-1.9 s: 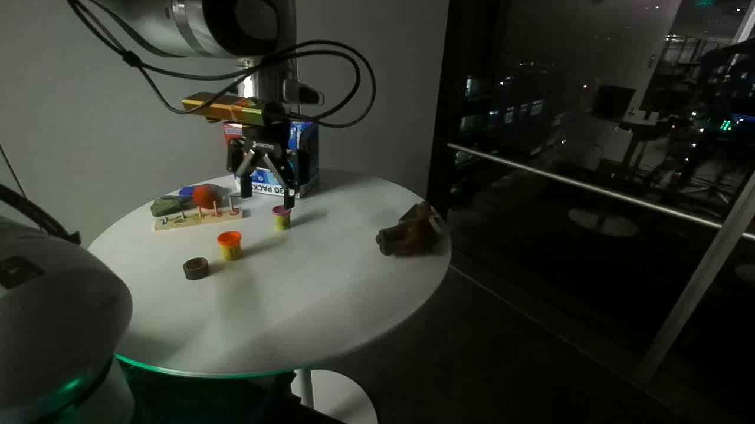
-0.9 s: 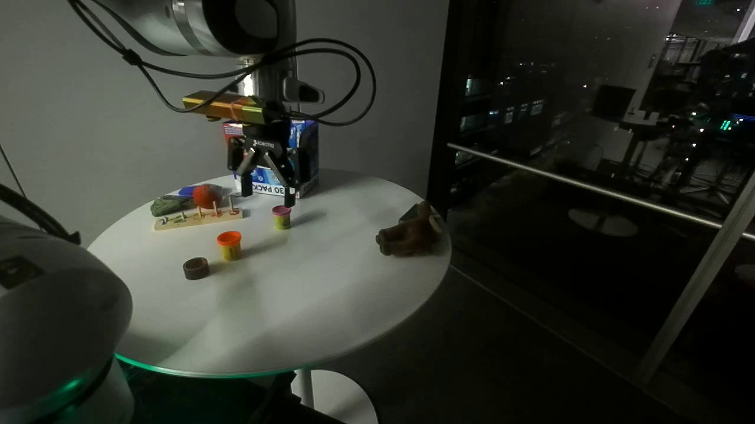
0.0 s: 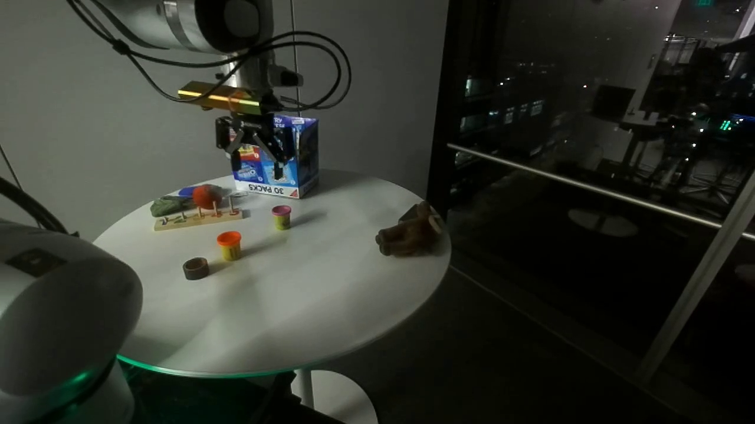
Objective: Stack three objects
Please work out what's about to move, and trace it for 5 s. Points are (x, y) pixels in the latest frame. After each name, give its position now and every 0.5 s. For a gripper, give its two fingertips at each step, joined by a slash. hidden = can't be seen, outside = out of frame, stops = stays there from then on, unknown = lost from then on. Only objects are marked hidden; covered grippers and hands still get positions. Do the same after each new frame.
gripper: (280, 178)/(241, 171) (267, 188)/(230, 187) (293, 179)/(259, 180) (301, 193)/(269, 193) (302, 195)/(271, 192) (304, 195)/(272, 192) (297, 209)/(265, 205) (298, 214)/(266, 210) (301, 212)/(268, 210) (295, 216)/(263, 215) (289, 225)/(271, 225)

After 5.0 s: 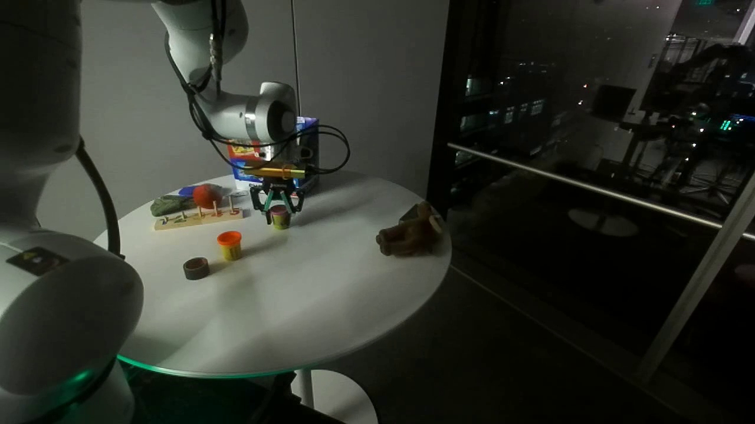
purple-lidded play dough tub: (280, 217) (282, 211) (277, 198) (258, 202) (238, 210) (223, 214) (217, 214) (218, 217) (220, 221) (223, 224) (226, 227)
gripper: (289, 225)/(271, 225) (292, 220)/(277, 221) (288, 205)/(272, 206) (264, 210)/(246, 209) (236, 225)/(219, 223) (231, 222)/(215, 220) (224, 224)/(208, 220) (223, 226)/(207, 222) (225, 231)/(210, 227) (228, 234)/(212, 230) (235, 234)/(209, 227)

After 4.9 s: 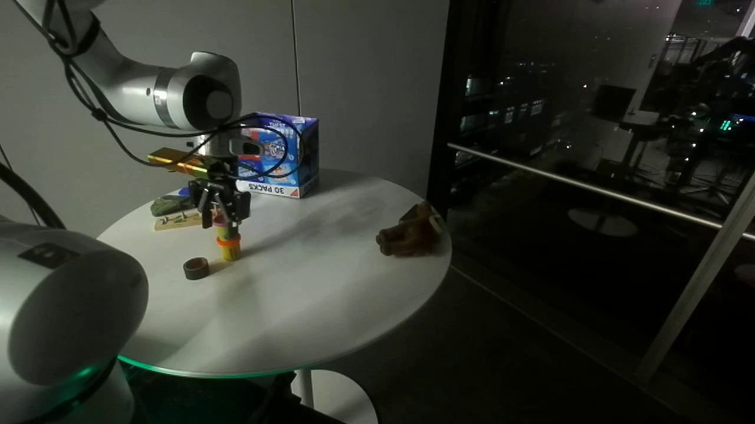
dark tape roll: (196, 269) (196, 269) (196, 269) (196, 269) (196, 269) (196, 269) (196, 269) (195, 269) (193, 269) (186, 263) (176, 255)
gripper: (234, 235)/(210, 228) (237, 228)/(205, 219) (229, 225)/(197, 215) (229, 226)/(198, 217) (213, 243)/(183, 230) (207, 258)/(178, 243) (210, 270)/(183, 255) (207, 279)/(182, 262) (200, 280)/(187, 269) (193, 282)/(182, 273) (182, 280)/(172, 272)

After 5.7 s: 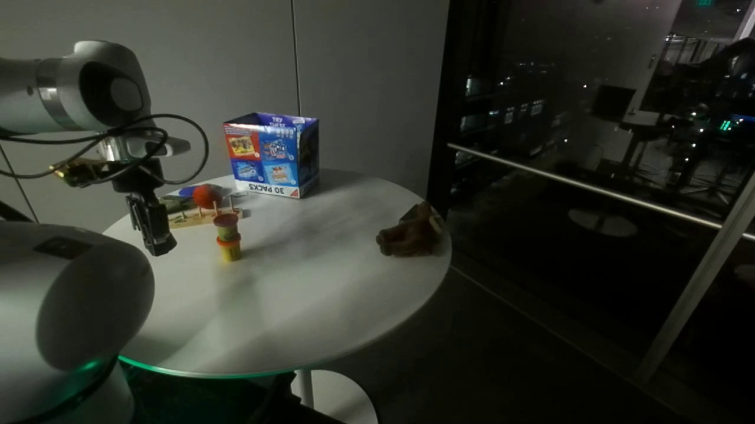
dark tape roll: (162, 244) (167, 223) (181, 205) (199, 191) (213, 190) (223, 193) (229, 199) (235, 206) (264, 223) (314, 216) (324, 214)
gripper: (164, 253)/(154, 246) (166, 233)/(157, 229) (188, 209)/(175, 207) (209, 195)/(191, 194) (225, 195)/(203, 195) (237, 198)/(215, 198) (241, 206)/(219, 206) (243, 208)/(221, 207) (246, 205)/(211, 203) (245, 205)/(207, 203) (235, 220)/(195, 218)

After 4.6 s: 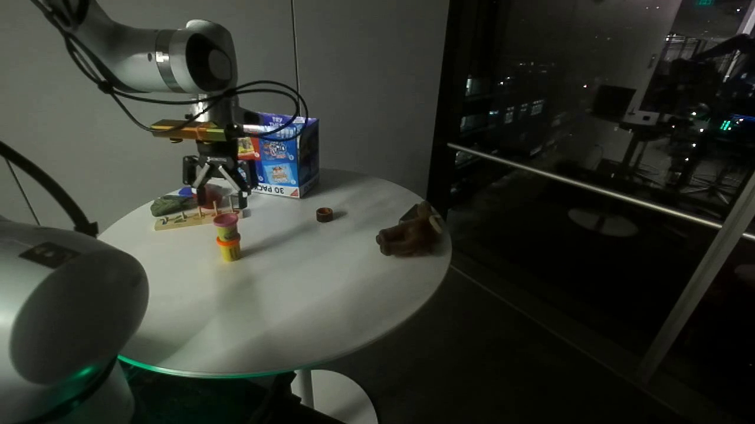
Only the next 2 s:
gripper: (244, 208)/(206, 205) (235, 221)/(195, 218) stops

